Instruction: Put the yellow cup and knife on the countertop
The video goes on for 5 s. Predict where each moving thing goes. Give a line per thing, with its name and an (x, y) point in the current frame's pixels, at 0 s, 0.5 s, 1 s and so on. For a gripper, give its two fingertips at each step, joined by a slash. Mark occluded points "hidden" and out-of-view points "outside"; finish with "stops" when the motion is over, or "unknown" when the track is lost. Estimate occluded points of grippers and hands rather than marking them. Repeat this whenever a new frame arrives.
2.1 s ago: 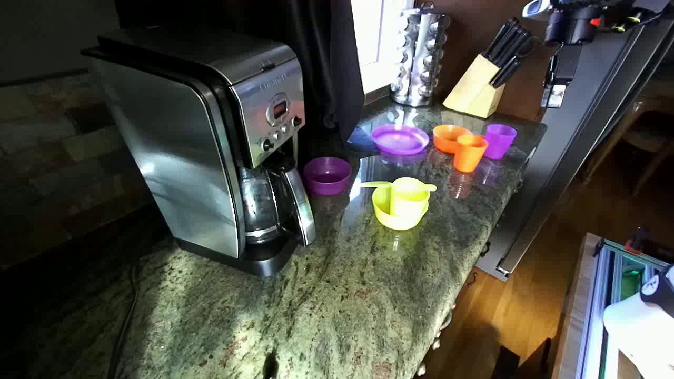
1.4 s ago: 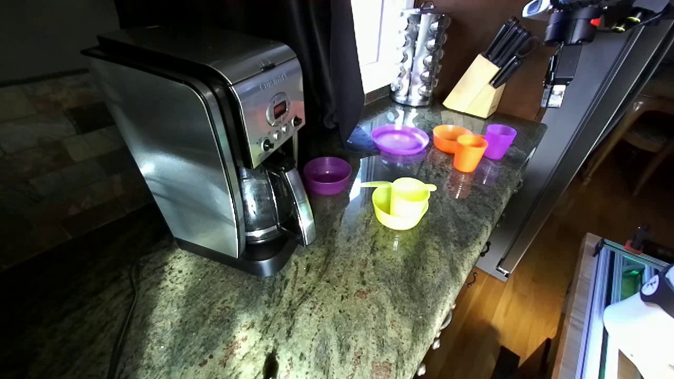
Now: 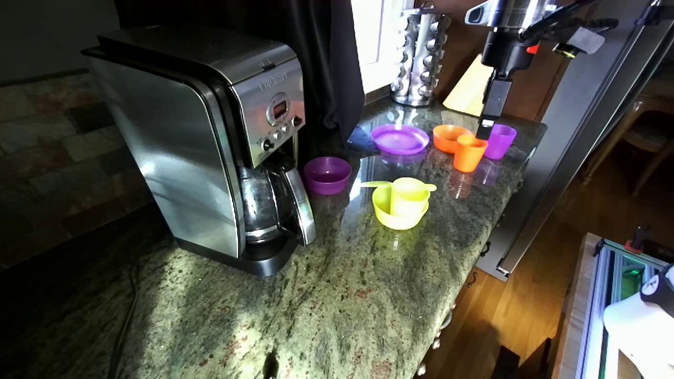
yellow cup: (408, 198) (408, 198) (408, 198) (408, 198) (408, 198) (408, 198) (409, 198) (409, 198) (406, 196) (403, 194) (411, 173)
gripper: (483, 125)/(482, 139) (470, 134)/(469, 150) (461, 133)/(459, 150) (439, 150)/(435, 168) (425, 162)/(416, 180) (420, 168)/(410, 185) (416, 180)/(412, 186) (415, 180)/(411, 185) (413, 182)/(412, 183) (411, 179)/(411, 180) (413, 162)/(412, 162)

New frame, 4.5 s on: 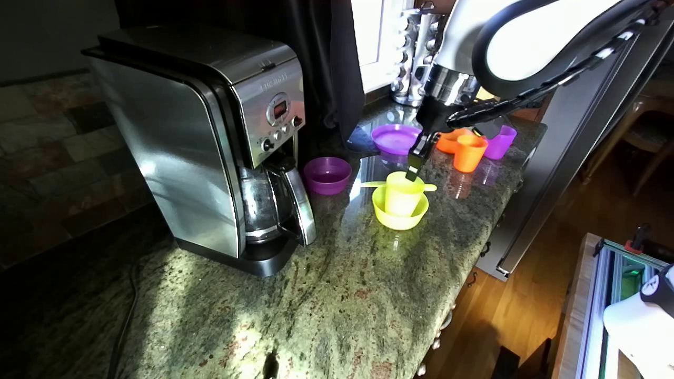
yellow cup: (403, 194) (412, 172) (421, 149) (428, 133) (429, 137) (426, 147) (423, 157) stops
gripper: (411, 178)/(410, 179) (414, 161)/(413, 161) (427, 139)/(426, 140) (440, 112)/(440, 112) (441, 120)/(441, 121) (435, 134)/(434, 134) (431, 144)/(431, 144) (431, 144)/(427, 146) (433, 129)/(420, 137) (426, 121)/(411, 133) (417, 144)/(412, 163)

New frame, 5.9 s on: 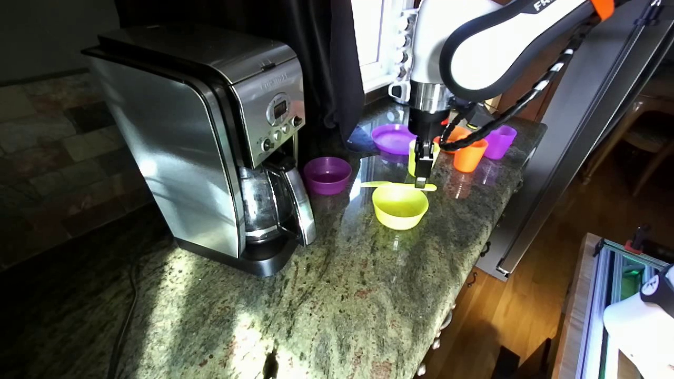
yellow plastic knife: (398, 186) (398, 186) (398, 185) (401, 185) (403, 185) (412, 214) (409, 233) (404, 249) stops
gripper: (419, 175)/(420, 187) (418, 176)/(421, 193) (418, 185)/(419, 191) (417, 184)/(418, 189) (425, 183)/(427, 189) (436, 208)/(440, 215) (431, 226)/(434, 234) (427, 239)/(431, 250) (422, 230)/(431, 257) (441, 223)/(457, 250) (438, 159)/(449, 181)

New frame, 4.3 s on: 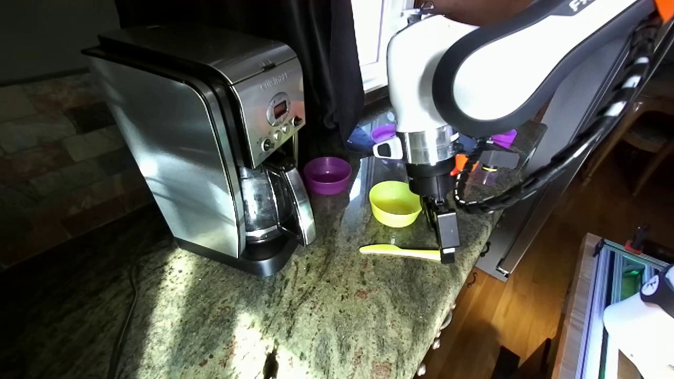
yellow cup: (423, 158) (423, 158) (423, 158) (423, 158) (423, 158) (423, 158) (423, 158) (418, 163) (416, 168) stops
gripper: (433, 232)/(447, 260) (438, 197)/(453, 222) (443, 119)/(447, 138) (441, 102)/(435, 118) (446, 114)/(437, 128) (446, 126)/(437, 140) (437, 138)/(429, 149) (422, 154)/(421, 157) (420, 159)/(420, 160) (419, 163)/(417, 166) (415, 148)/(409, 161)

